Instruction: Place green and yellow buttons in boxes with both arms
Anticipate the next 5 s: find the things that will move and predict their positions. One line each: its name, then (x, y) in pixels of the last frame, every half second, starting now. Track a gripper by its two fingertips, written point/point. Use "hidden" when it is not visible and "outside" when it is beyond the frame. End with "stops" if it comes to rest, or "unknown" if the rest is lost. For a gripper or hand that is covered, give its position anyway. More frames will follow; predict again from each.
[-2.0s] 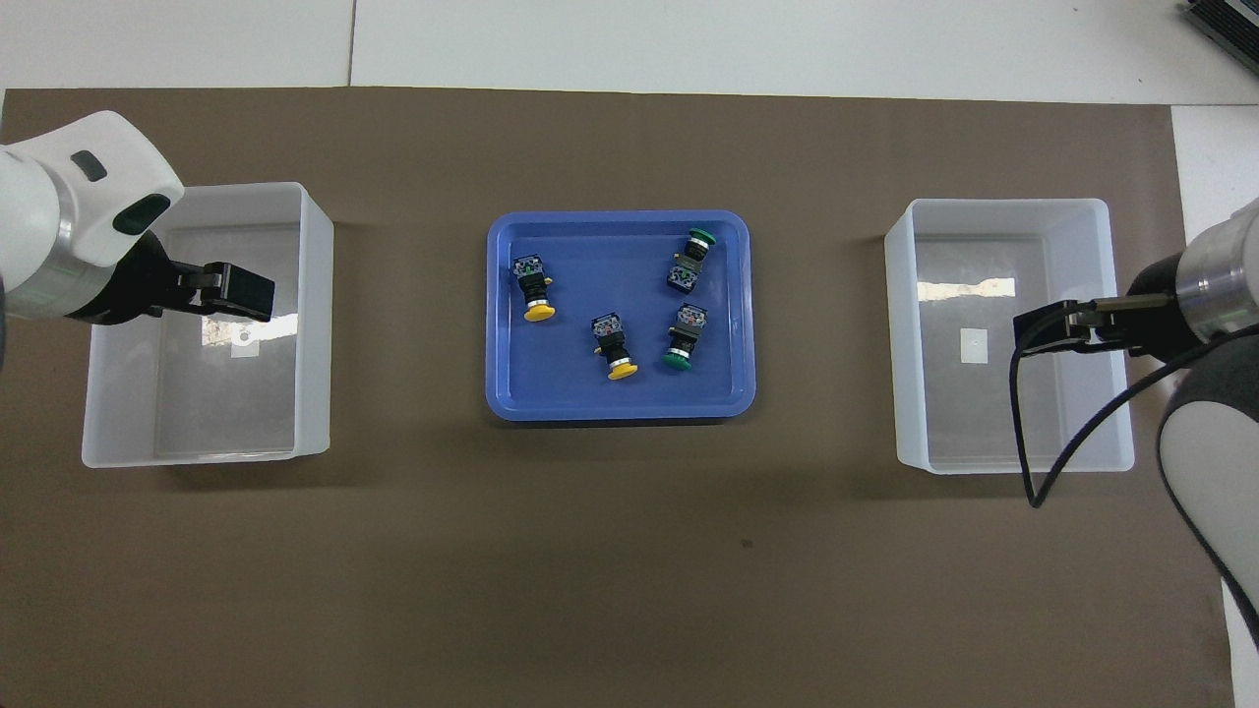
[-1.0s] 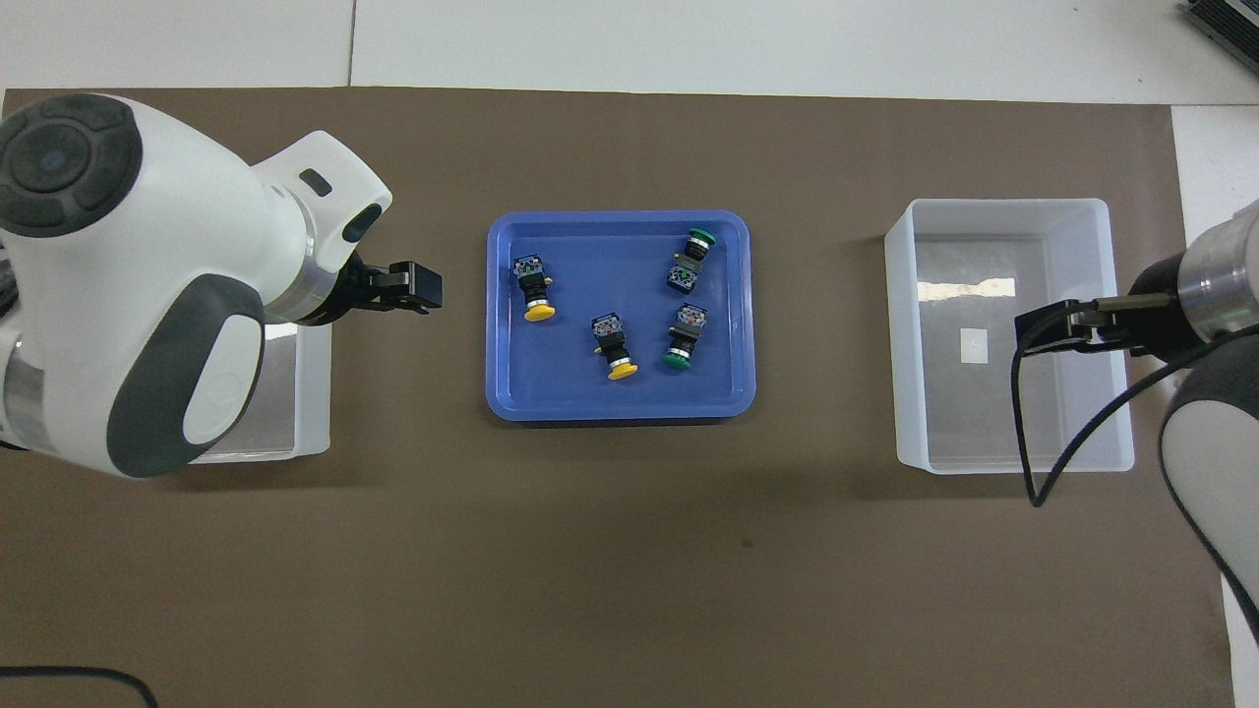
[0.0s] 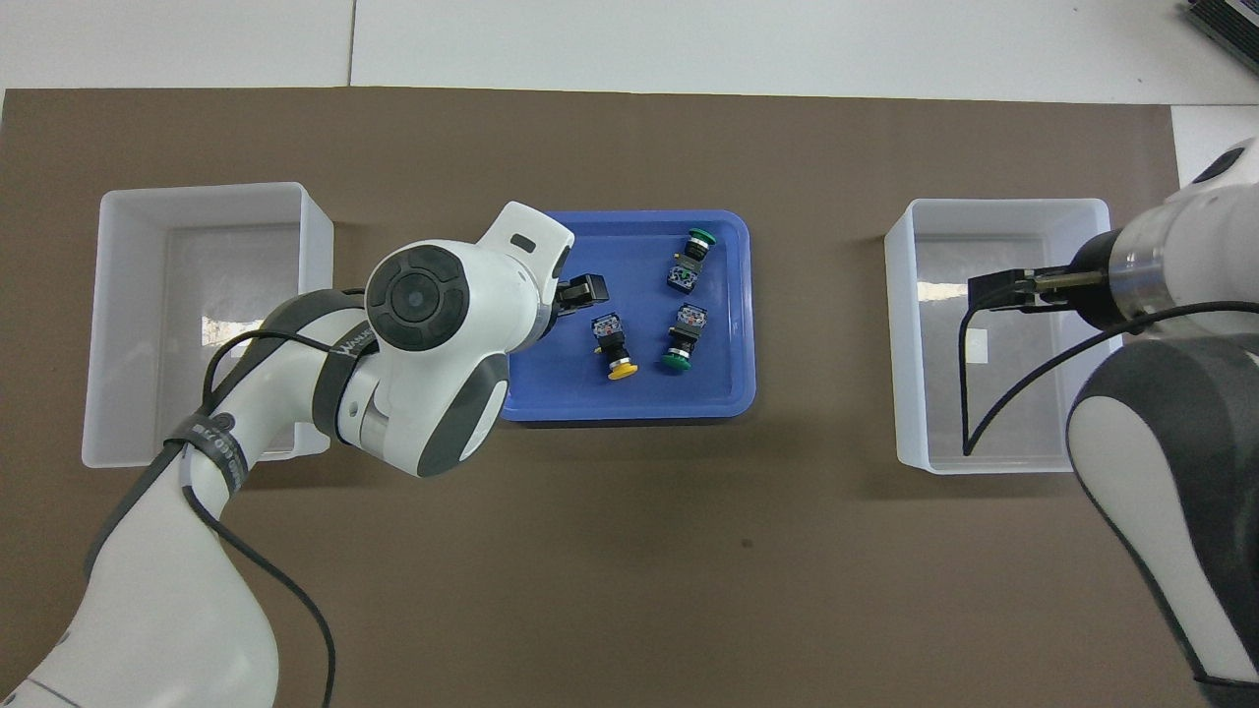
yellow push button: (614, 346) (614, 346) (614, 346) (615, 346) (618, 346) (614, 335) (561, 288) (434, 259) (300, 254) (224, 265) (242, 308)
green push button: (690, 260) (690, 260) (690, 260) (690, 260) (690, 260) (690, 260) (690, 260) (702, 250) (779, 246) (927, 265) (1020, 320)
robot's left gripper: (583, 293)/(516, 314) (625, 305)/(562, 328) (637, 308)/(580, 329) (631, 317)/(588, 333) (624, 321)/(595, 331) (619, 313)/(591, 324) (577, 254)/(547, 268) (447, 228)/(413, 239) (298, 217)/(261, 220) (241, 238)/(205, 236) (262, 282)/(228, 281)
robot's right gripper: (1076, 296)/(979, 299) (924, 270)/(841, 275) (812, 248)/(736, 246) (760, 253)/(689, 246) (740, 254)/(673, 247) (725, 258)/(659, 250) (719, 265)/(659, 255) (703, 265)/(675, 259) (795, 230)/(762, 220) (951, 276)/(915, 268) (1035, 325)/(1000, 321)

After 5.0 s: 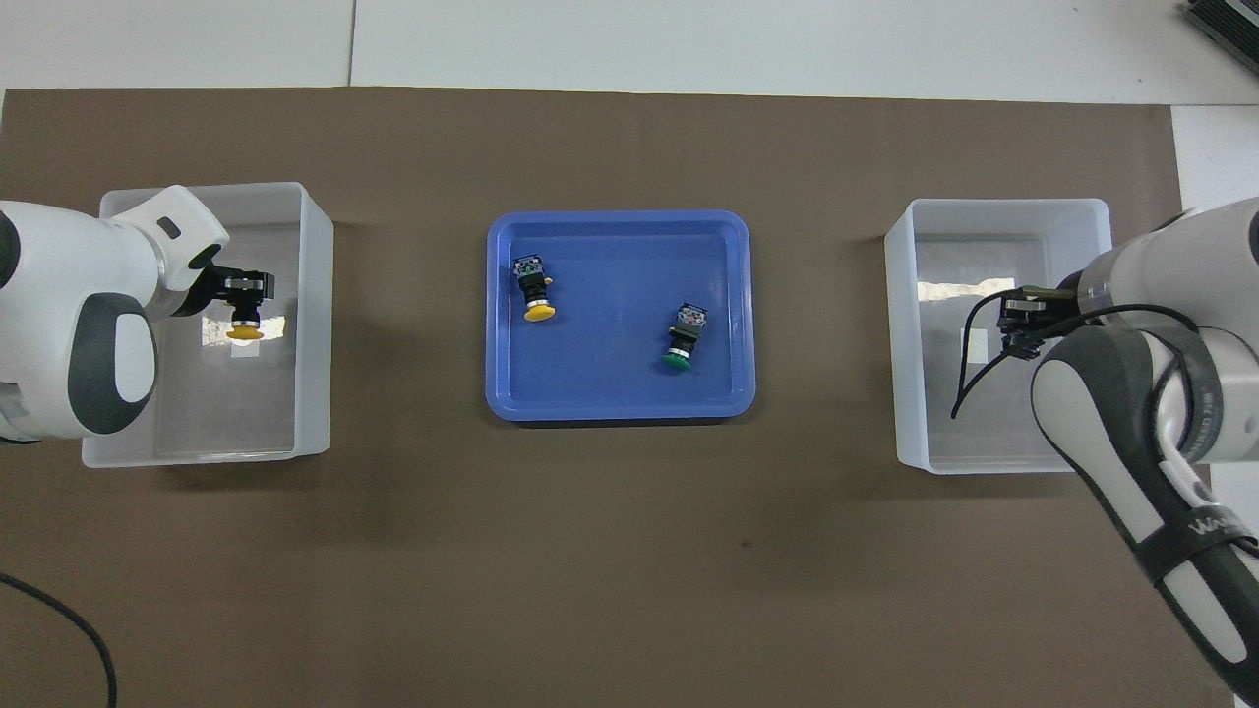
yellow push button: (244, 311) (265, 330) (274, 334) (275, 334) (275, 334) hidden hidden (275, 334) stops
green push button: (1027, 324) (990, 338) (986, 343) hidden hidden (986, 344) (986, 344) (986, 344) hidden (986, 344) (986, 344)
green push button: (685, 336) (685, 336) (685, 336) (685, 336) (685, 336) (685, 336) (685, 336) (711, 314) (833, 288) (947, 316) (983, 347)
robot's left gripper: (263, 284)/(229, 283) (281, 308)/(248, 307) (291, 314)/(259, 313) (295, 306)/(240, 304) (297, 239)/(213, 243) (454, 245)/(376, 258) (542, 259)/(484, 276) (559, 264)/(509, 278) (560, 269)/(514, 283) stops
robot's right gripper: (1039, 328)/(1005, 323) (1007, 342)/(975, 339) (1037, 333)/(965, 325) (987, 281)/(907, 276) (829, 295)/(753, 279) (740, 311)/(671, 295) (725, 326)/(667, 309) (719, 308)/(691, 298) (862, 263)/(830, 251) (988, 283)/(953, 278) (1003, 318)/(971, 322)

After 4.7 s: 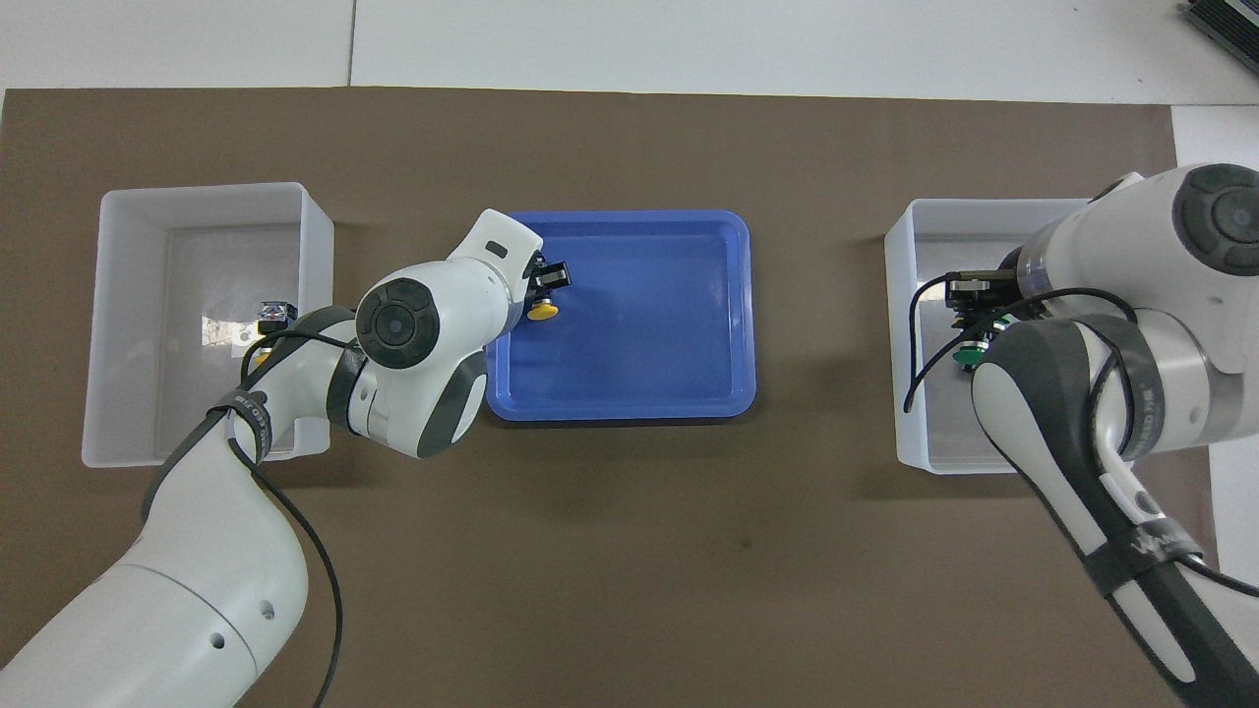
yellow push button: (537, 289) (537, 289) (500, 274) (422, 256) (289, 240) (201, 246) (186, 267) (194, 279) (203, 289) stops
green push button: (978, 334) (985, 354) (963, 349) (946, 346) stops
robot's left gripper: (553, 272)/(522, 280) (553, 271)/(522, 280) (543, 257)/(510, 267) (441, 234)/(405, 247) (296, 216)/(257, 224) (225, 229)/(185, 231) (207, 253)/(169, 253) (203, 272)/(167, 273) (216, 274)/(170, 275) (218, 265)/(172, 265) (216, 240)/(166, 238)
robot's right gripper: (995, 304)/(960, 302) (994, 322)/(963, 328) (965, 320)/(936, 326) (981, 317)/(928, 327) (1038, 302)/(960, 305) (1106, 319)/(1016, 321) (1132, 320)/(1035, 323) stops

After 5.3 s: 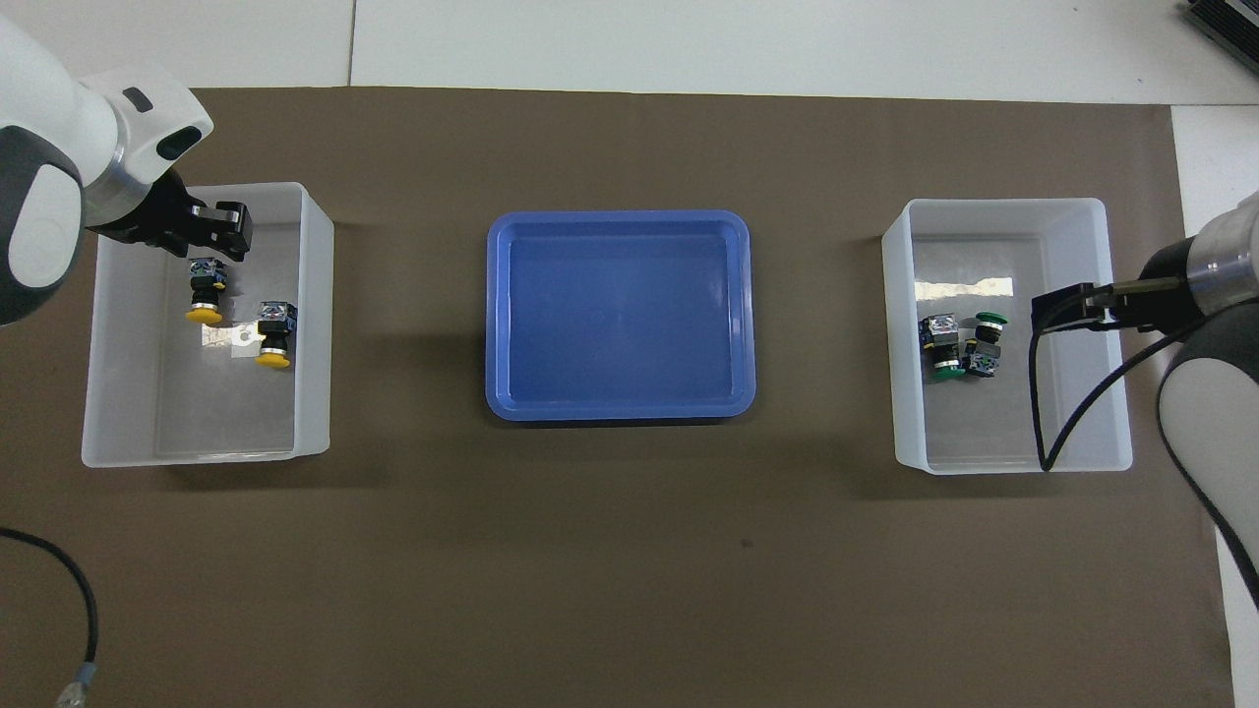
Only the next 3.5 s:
robot's left gripper: (236, 250)/(182, 246) (207, 272)/(152, 270) (172, 322)/(101, 319) (211, 340)/(122, 336) (242, 329)/(139, 328) (205, 320)/(100, 331) (161, 321)/(57, 330) (210, 322)/(106, 323)

